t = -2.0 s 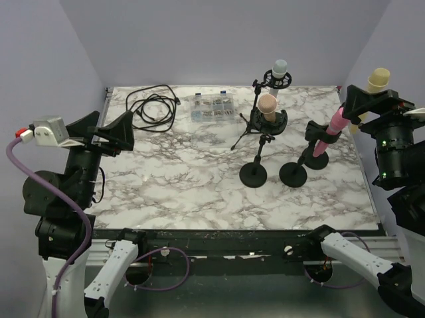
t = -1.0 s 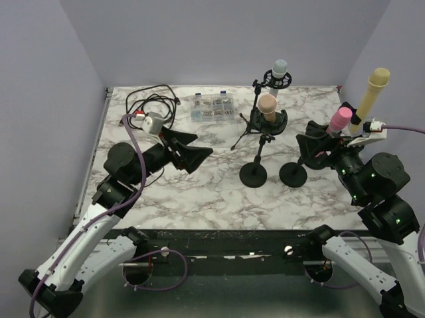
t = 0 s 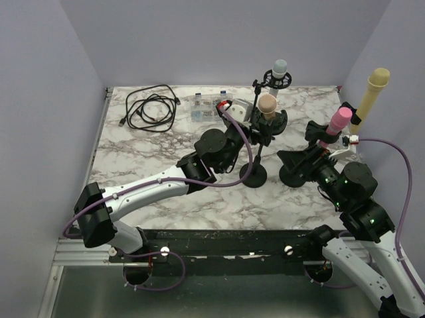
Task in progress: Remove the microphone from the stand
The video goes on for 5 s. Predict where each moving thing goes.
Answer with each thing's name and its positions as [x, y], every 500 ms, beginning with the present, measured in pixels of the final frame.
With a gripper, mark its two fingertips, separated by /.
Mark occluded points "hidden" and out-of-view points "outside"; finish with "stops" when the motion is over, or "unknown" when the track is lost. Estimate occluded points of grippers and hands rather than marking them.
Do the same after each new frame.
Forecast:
peach microphone: [268, 113] [268, 113] [267, 107] [266, 91] [229, 103] [174, 157] [173, 165] [179, 161] [177, 160] [179, 162] [180, 163]
robot's left gripper: [246, 106]/[273, 116] [255, 98]/[280, 106] [262, 96]/[275, 100] [264, 81]/[277, 87] [230, 87]/[244, 93] [173, 140]/[185, 143] [171, 153]/[180, 154] [178, 152]/[186, 151] [175, 151]/[184, 150] stops
robot's right gripper: [280, 151]/[295, 156] [290, 150]/[307, 155] [292, 151]/[310, 156] [293, 151]/[310, 156] [291, 152]/[308, 157] [289, 153]/[307, 158] [290, 153]/[307, 158] [292, 154]/[308, 160] [293, 152]/[311, 158] stops

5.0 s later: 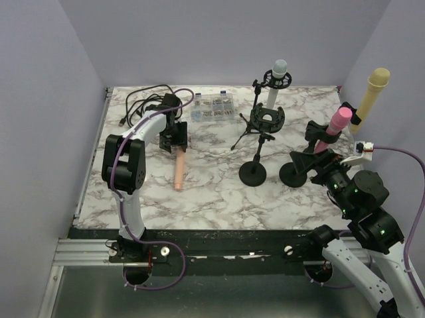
black round-base stand with shock mount: [260, 147] [260, 147] [261, 147] [262, 147] [260, 147] [261, 147] [261, 148] [258, 152] [257, 155] stops
robot's left gripper: [172, 151]/[185, 150] [179, 134]/[195, 133] [235, 129]/[243, 129] [263, 132]/[269, 130] [262, 135]/[269, 132] [264, 135]/[269, 132] [264, 137]/[267, 136] [263, 142]/[266, 141] [259, 153]/[263, 151] [251, 155]/[263, 153] [221, 124]/[239, 132]
robot's right gripper: [293, 151]/[310, 157] [284, 153]/[302, 157] [279, 154]/[297, 158] [282, 155]/[300, 159] [284, 155]/[302, 159] [284, 155]/[302, 159] [284, 155]/[302, 159] [283, 155]/[301, 159] [282, 155]/[300, 159] [286, 151]/[306, 155] [310, 135]/[336, 141]

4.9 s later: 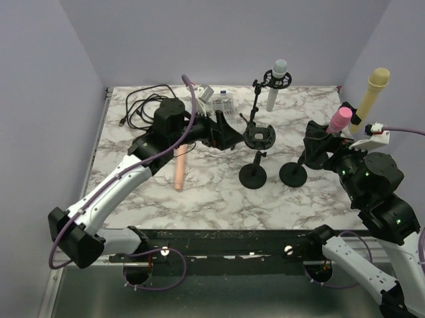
pink microphone: [333, 131] [333, 131] [332, 130] [332, 131] [329, 131] [323, 133] [320, 134] [319, 134] [332, 119] [375, 109] [384, 108]
black round-base stand with ring clip: [306, 154] [306, 154] [306, 154] [305, 154] [303, 155] [297, 157] [293, 159] stops
robot's left gripper: [227, 130]/[244, 137] [191, 123]/[213, 136] [187, 125]/[209, 139] [197, 128]/[218, 142] [233, 132]/[247, 153] [284, 120]/[294, 145] [304, 122]/[311, 147] [303, 130]/[308, 147] [304, 135]/[307, 142] stops
robot's right gripper: [307, 137]/[332, 142] [327, 122]/[358, 132] [322, 118]/[349, 125] [328, 121]/[343, 125] [325, 122]/[339, 126] [318, 124]/[332, 127] [316, 126]/[331, 128] [316, 126]/[330, 128] [322, 118]/[337, 120] [380, 93]/[396, 98] [395, 98]/[410, 104]

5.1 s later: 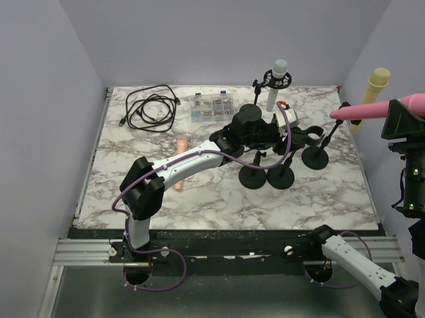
pink microphone: [384, 109] [379, 111] [373, 113] [297, 118] [245, 142] [236, 147] [224, 142] [172, 146] [164, 155] [165, 159] [167, 161]
robot's left gripper: [300, 133]/[304, 145] [300, 132]/[304, 145] [287, 132]/[298, 155] [247, 124]/[261, 152] [214, 142]/[233, 161] [234, 142]/[246, 152] [225, 138]/[231, 141] [164, 147]/[170, 148] [161, 155]/[166, 154] [164, 157]/[169, 155] [163, 158]/[171, 156]
robot's right gripper: [395, 98]/[409, 104] [384, 101]/[398, 106] [375, 103]/[389, 108] [310, 101]/[320, 100] [247, 127]/[251, 125] [242, 135]/[245, 132] [250, 134]/[261, 129] [267, 132]/[285, 126] [275, 133]/[295, 127] stops

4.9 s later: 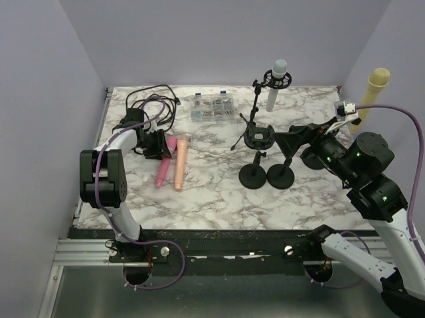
robot's left gripper: [163, 158]/[171, 156] [163, 157]/[171, 155] [166, 136]/[176, 135] [178, 122]/[195, 129] [178, 126]/[195, 137] [179, 126]/[196, 137] [179, 126]/[196, 136] [178, 126]/[195, 136] [179, 126]/[196, 135] [175, 127]/[194, 135] [169, 125]/[190, 133]
robot's right gripper: [274, 133]/[293, 127] [277, 132]/[297, 126] [289, 133]/[312, 132] [300, 129]/[317, 129] [298, 128]/[311, 129] [295, 136]/[308, 137] [288, 144]/[302, 147] [288, 136]/[308, 139] [277, 110]/[305, 114] [268, 70]/[295, 74] [270, 70]/[289, 72]

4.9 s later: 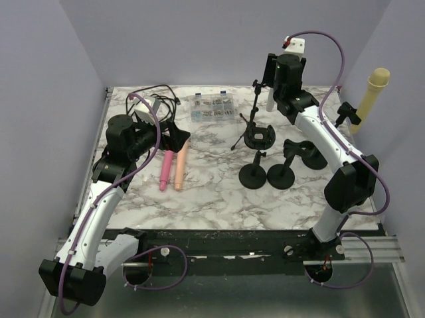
white microphone: [276, 84] [277, 81] [280, 69] [286, 57] [298, 37] [244, 98] [206, 140] [197, 138] [177, 135] [155, 139] [153, 151]
robot's left gripper: [168, 125]/[189, 133] [166, 126]/[188, 132] [166, 127]/[188, 131] [167, 128]/[188, 132] [164, 127]/[186, 128] [178, 126]/[193, 134] [194, 131]/[206, 143] [201, 141]/[205, 145] [180, 135]/[186, 138] [151, 146]/[158, 148] [149, 160]/[156, 161]
robot's right gripper: [271, 70]/[289, 72] [273, 70]/[285, 71] [279, 52]/[292, 54] [286, 40]/[299, 42] [306, 17]/[322, 20] [249, 69]/[258, 67] [210, 125]/[217, 123] [211, 120]/[217, 119] [232, 117]/[248, 112] [265, 129]/[285, 122] [269, 132]/[289, 125]

